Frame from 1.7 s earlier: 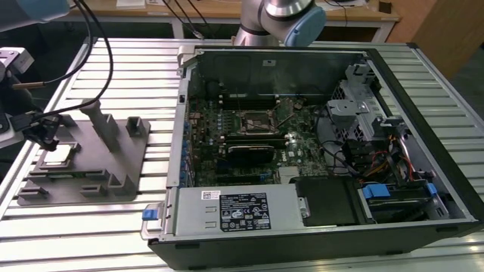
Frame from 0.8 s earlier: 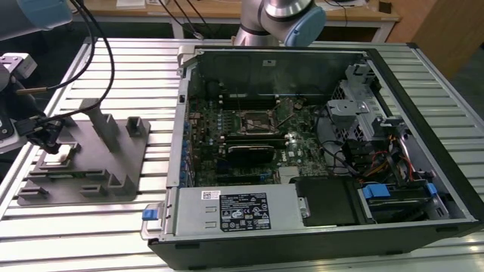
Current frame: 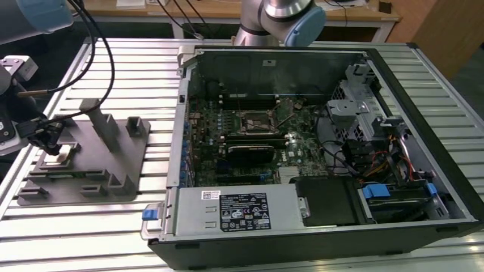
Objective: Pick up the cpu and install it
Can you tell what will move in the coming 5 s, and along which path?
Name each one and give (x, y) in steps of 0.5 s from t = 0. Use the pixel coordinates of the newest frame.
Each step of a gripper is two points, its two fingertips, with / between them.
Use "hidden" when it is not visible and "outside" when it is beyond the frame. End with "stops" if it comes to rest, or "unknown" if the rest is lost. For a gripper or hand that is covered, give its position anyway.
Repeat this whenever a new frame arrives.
gripper: (57, 151)/(56, 151) (57, 151)/(56, 151) (57, 151)/(56, 151) (63, 151)/(50, 151) (66, 151)/(46, 151) stops

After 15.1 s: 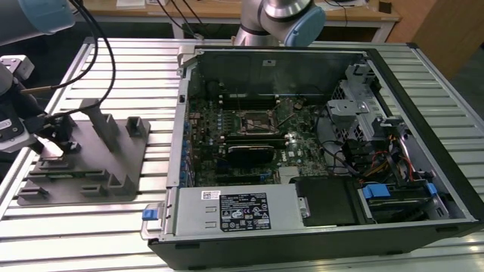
silver square CPU: (53, 150) (52, 148) (51, 147) (50, 146) (48, 144) (47, 143) (46, 141) (45, 139) (44, 138) (42, 137) (41, 135)
gripper: (67, 149)/(45, 150) (66, 147)/(43, 148) (65, 145)/(42, 147) (64, 144)/(42, 146) (63, 143)/(41, 144) (63, 141)/(40, 143) (62, 140)/(39, 141) (61, 139)/(38, 140) (60, 137)/(37, 138) (59, 136)/(36, 137) (58, 134)/(34, 135)

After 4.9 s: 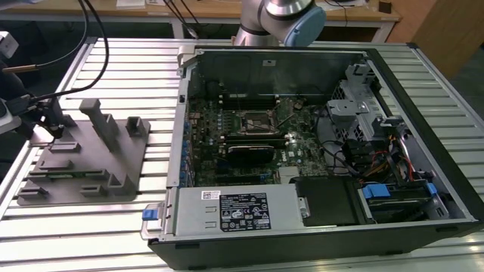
silver square CPU: (42, 135) (40, 134) (39, 132) (37, 130) (36, 128) (34, 126) (32, 124) (31, 122) (29, 120) (26, 116) (24, 114)
gripper: (58, 134)/(35, 136) (57, 132)/(33, 134) (56, 131)/(32, 132) (55, 129)/(31, 130) (54, 127)/(29, 128) (52, 125)/(28, 126) (51, 123)/(26, 124) (49, 120)/(24, 121) (47, 117)/(22, 119) (46, 115)/(20, 116) (43, 111)/(18, 113)

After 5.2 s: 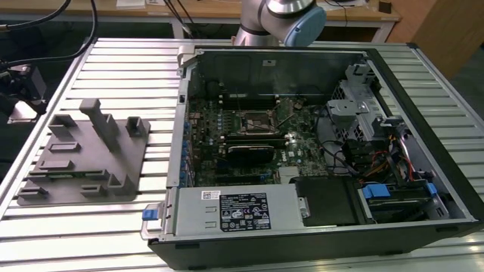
silver square CPU: (23, 113) (21, 110) (19, 107) (17, 105) (16, 103) (14, 101) (13, 99) (11, 97) (10, 95) (8, 92) (7, 91)
gripper: (42, 110)/(17, 111) (41, 108)/(15, 109) (39, 105)/(13, 106) (38, 103)/(11, 104) (36, 101)/(9, 102) (35, 99)/(8, 100) (34, 97)/(6, 98) (32, 95)/(5, 96) (31, 93)/(3, 94) (29, 91)/(2, 92) (28, 89)/(0, 90)

